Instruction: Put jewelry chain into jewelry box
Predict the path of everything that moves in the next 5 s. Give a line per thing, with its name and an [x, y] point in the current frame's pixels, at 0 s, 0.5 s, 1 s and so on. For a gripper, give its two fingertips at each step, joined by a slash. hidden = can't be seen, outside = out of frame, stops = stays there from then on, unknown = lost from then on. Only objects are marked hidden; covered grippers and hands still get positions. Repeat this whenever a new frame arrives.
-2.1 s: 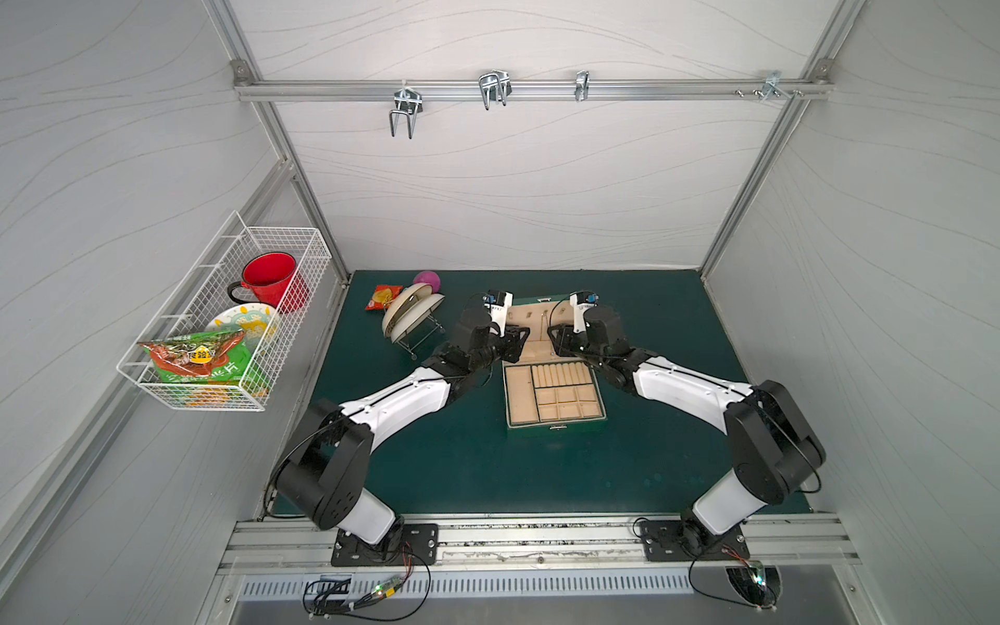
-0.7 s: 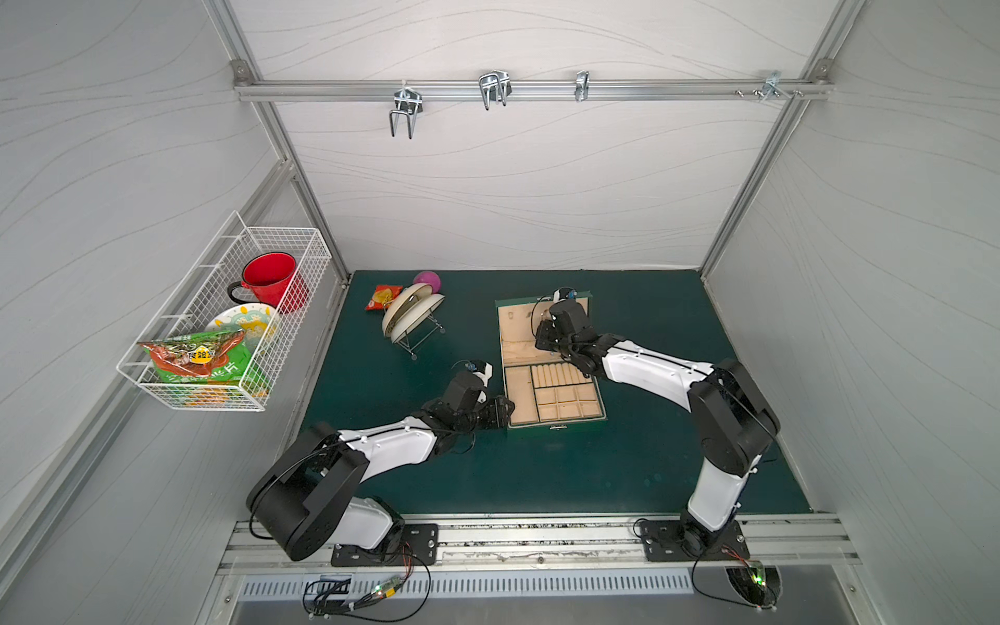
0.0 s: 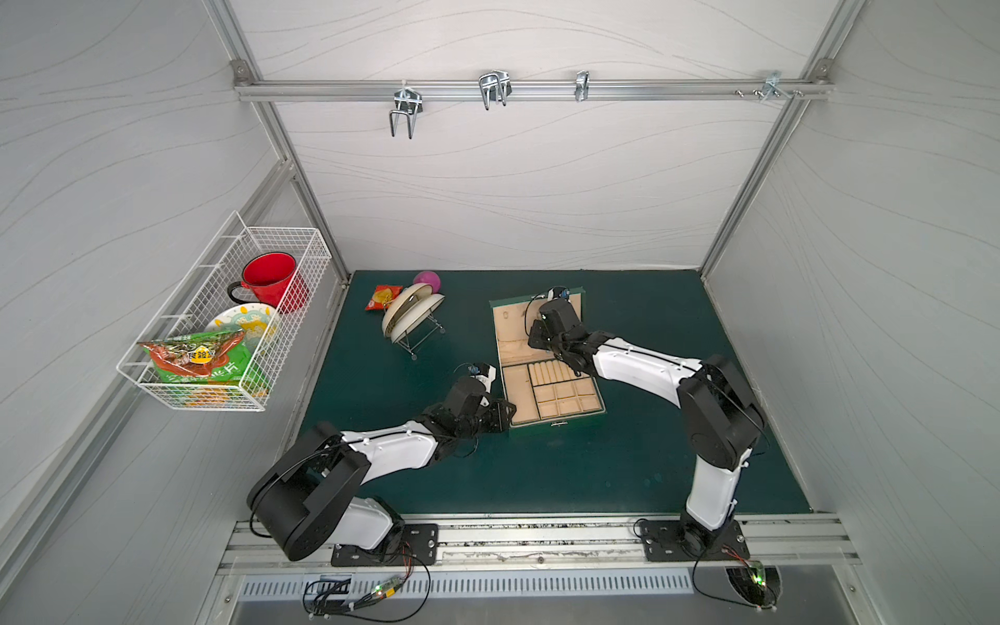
right gripper: [531, 333]/[534, 328] [531, 333]/[534, 328] [529, 339]/[532, 335] [529, 344]/[532, 340] [533, 335]/[536, 330] [535, 331]/[539, 327] [537, 334]/[540, 329] [537, 331]/[541, 327] [536, 336]/[539, 332] [544, 350]/[547, 345] [541, 339]/[544, 334]

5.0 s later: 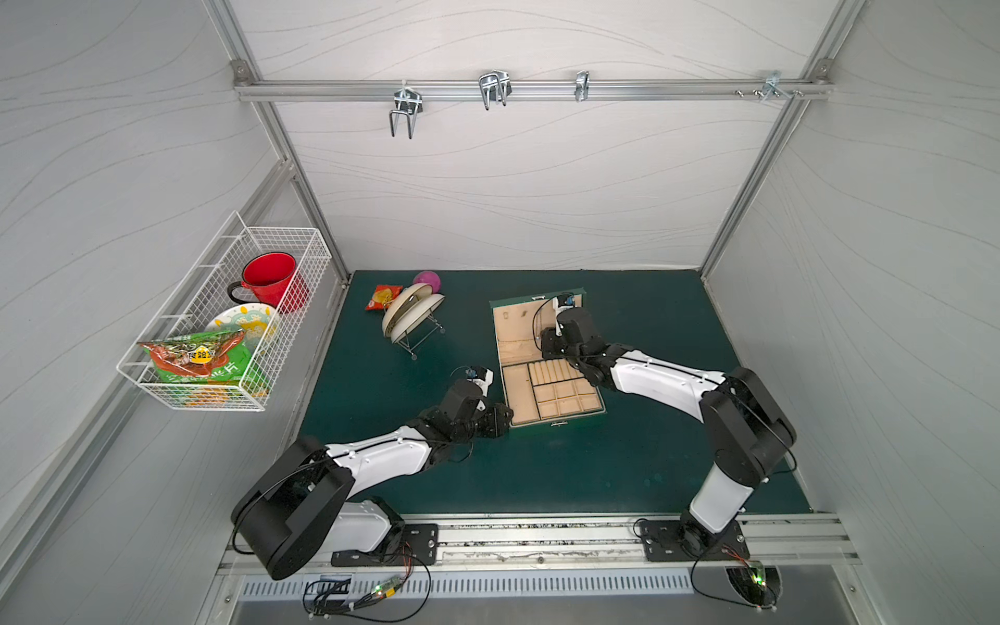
left gripper: [512, 408]/[512, 416] [512, 408]/[512, 416] [512, 408]/[512, 416] [512, 408]/[512, 416] [512, 408]/[512, 416] [512, 408]/[512, 416] [512, 408]/[512, 416] [512, 408]/[512, 416] [511, 402]/[512, 409] [450, 366]/[455, 369] [416, 356]/[422, 359]
right gripper: [541, 339]/[544, 334] [536, 334]/[539, 330] [535, 333]/[538, 328] [538, 335]/[541, 331] [539, 339]/[542, 335] [539, 341]/[542, 336] [537, 342]/[541, 337] [537, 342]/[541, 337] [556, 339]/[561, 334] [672, 328]/[678, 323] [675, 350]/[681, 345]

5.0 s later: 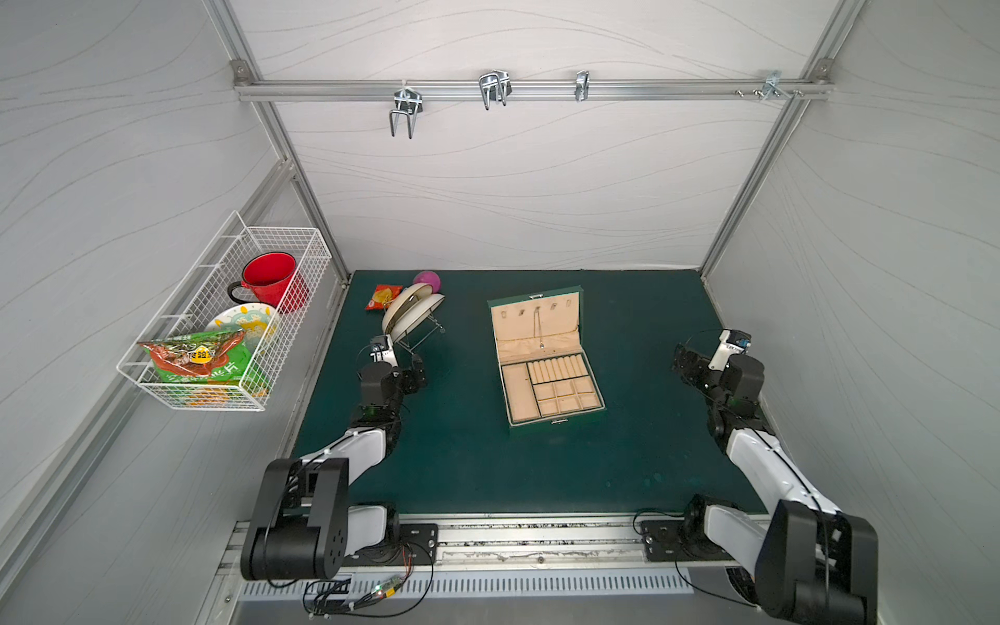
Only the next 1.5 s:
right gripper: [675, 350]/[681, 345] [648, 352]/[655, 347] [634, 360]/[638, 355] [633, 358]/[637, 353]

